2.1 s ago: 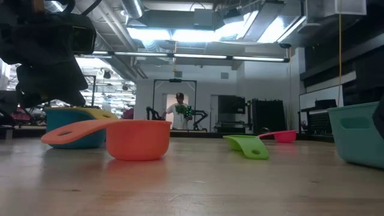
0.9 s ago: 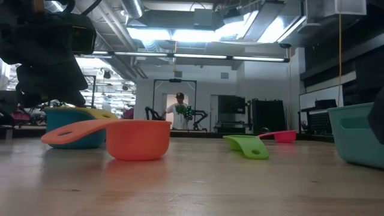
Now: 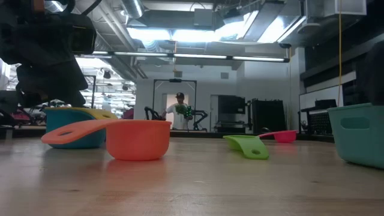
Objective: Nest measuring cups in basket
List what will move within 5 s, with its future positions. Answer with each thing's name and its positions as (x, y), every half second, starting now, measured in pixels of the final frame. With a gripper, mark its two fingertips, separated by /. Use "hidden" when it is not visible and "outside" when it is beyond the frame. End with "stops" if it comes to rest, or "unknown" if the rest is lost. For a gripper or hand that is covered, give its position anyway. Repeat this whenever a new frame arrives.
robot's left gripper: (83, 102)/(85, 89) (83, 102)/(85, 89) (93, 100)/(95, 87) (109, 72)/(108, 57) (111, 73)/(110, 58) (120, 76)/(120, 63) stops

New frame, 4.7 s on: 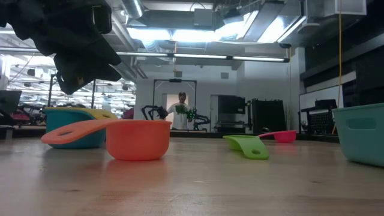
robot's left gripper: (120, 76)/(120, 63) (120, 76)/(120, 63) (120, 76)/(119, 63) (120, 76)/(119, 63) (120, 76)/(119, 63) (120, 76)/(119, 63) (121, 76)/(120, 63) (126, 68)/(126, 53) outside outside outside

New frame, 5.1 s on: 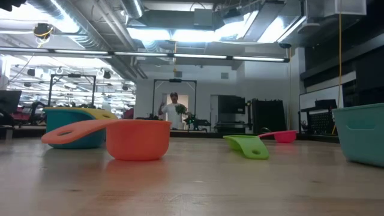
robot's left gripper: outside outside outside outside outside outside outside outside outside outside (97, 26)/(98, 24)

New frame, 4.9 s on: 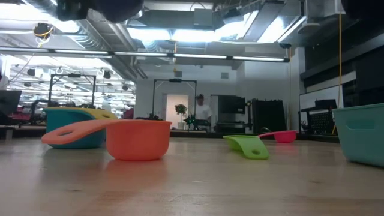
purple measuring cup: (118, 7) (101, 43) (84, 78) (82, 93) (82, 111) (80, 121) stops
robot's left gripper: (111, 15)/(112, 12) (68, 54)/(69, 52) (73, 81)/(74, 80) (76, 90)/(77, 89) (77, 90)/(78, 89) (90, 90)/(93, 88) (155, 63)/(160, 55) (176, 46)/(183, 31) (192, 69)/(193, 58) (170, 103)/(169, 103) (155, 115)/(153, 116)

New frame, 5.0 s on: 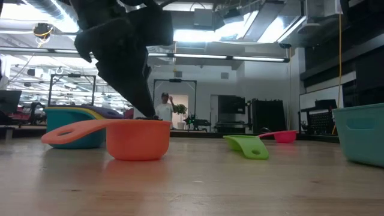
orange measuring cup: (123, 138) (123, 138) (123, 138) (122, 137) (157, 98) (199, 37) (208, 1) hidden (99, 32) (84, 64) (79, 84)
robot's left gripper: (155, 115)/(153, 116) (142, 139)/(138, 141) (145, 135)/(142, 136) (150, 133)/(149, 133) (171, 123)/(171, 122) (215, 44)/(216, 43) outside outside (92, 35)/(93, 34) (76, 62)/(77, 62) (71, 80)/(72, 80)

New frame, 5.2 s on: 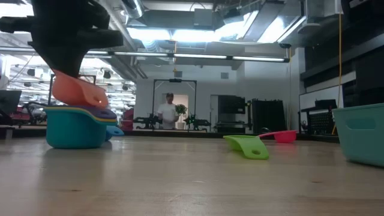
orange measuring cup: (78, 91) (77, 107) (77, 114) stops
robot's left gripper: (70, 85)/(71, 86) (72, 87)/(75, 88) (69, 87)/(80, 89) (83, 85)/(92, 89) (97, 85)/(103, 89) (96, 91)/(102, 95) (93, 102)/(99, 106) (84, 117)/(91, 121) (89, 118)/(96, 122) (78, 124)/(85, 128) (76, 132)/(83, 136)

